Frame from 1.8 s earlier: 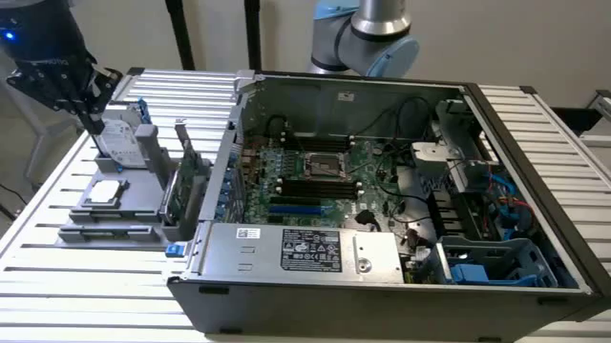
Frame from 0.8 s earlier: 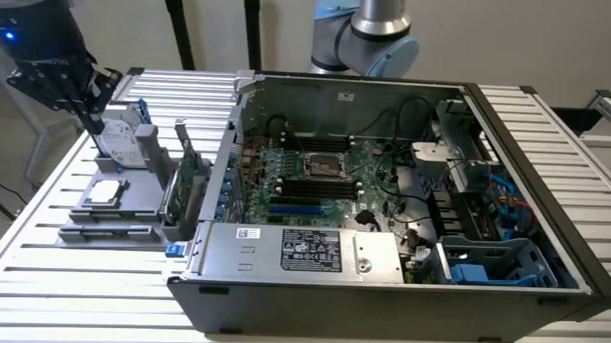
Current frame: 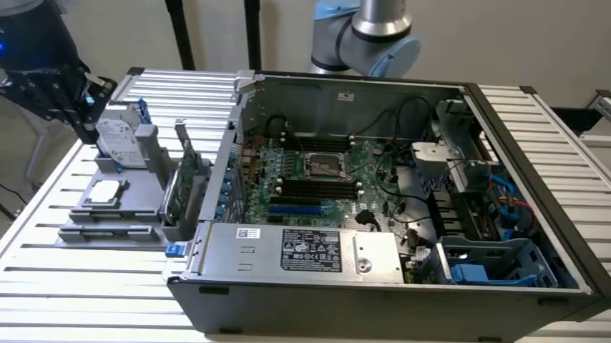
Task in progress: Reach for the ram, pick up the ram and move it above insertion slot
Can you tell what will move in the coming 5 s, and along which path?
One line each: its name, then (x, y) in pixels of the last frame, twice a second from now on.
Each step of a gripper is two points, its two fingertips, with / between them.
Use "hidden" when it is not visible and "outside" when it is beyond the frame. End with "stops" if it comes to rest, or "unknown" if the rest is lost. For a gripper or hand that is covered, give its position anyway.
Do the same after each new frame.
gripper: (96, 136)/(96, 136) (91, 147)/(91, 147) (87, 159)/(87, 159) (85, 166)/(85, 166) stops

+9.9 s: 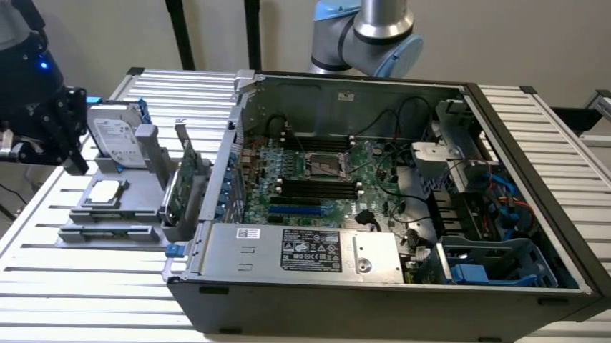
gripper: (82, 171)/(81, 172) (82, 172)/(82, 173) (83, 173)/(83, 174) (83, 173)/(83, 174) (84, 169)/(81, 179) (88, 170)/(82, 185) (90, 174)/(84, 190) (92, 179)/(86, 194) (93, 183)/(87, 199) (93, 187)/(87, 203) (94, 192)/(88, 207)

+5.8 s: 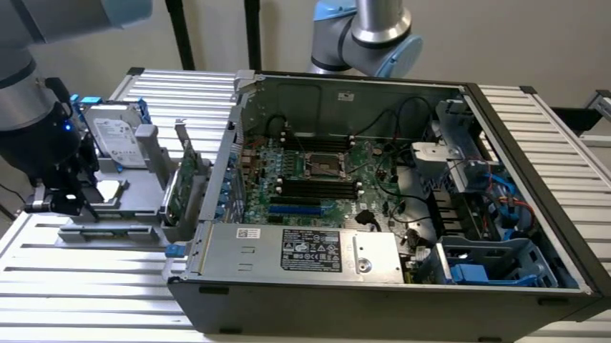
gripper: (96, 202)/(91, 218) (98, 207)/(93, 223) (101, 211)/(96, 227) (104, 215)/(99, 231) (106, 218)/(101, 234) (109, 221)/(104, 237) (111, 224)/(106, 239) stops

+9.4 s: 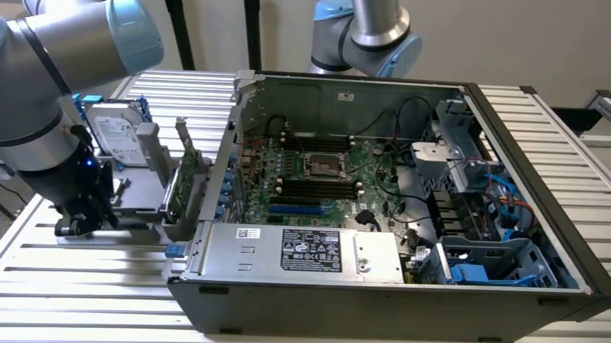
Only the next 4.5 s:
green RAM stick: (104, 226) (101, 220) (98, 214) (96, 208) (96, 200) (100, 189) (106, 177) (114, 166) (124, 154) (133, 142)
gripper: (111, 228)/(110, 230) (109, 225)/(108, 227) (106, 220)/(105, 222) (101, 212)/(100, 214) (101, 202)/(100, 205) (106, 192)/(105, 195) (114, 181)/(113, 184) (123, 169)/(122, 172) (134, 157)/(134, 159) (148, 143)/(147, 146)

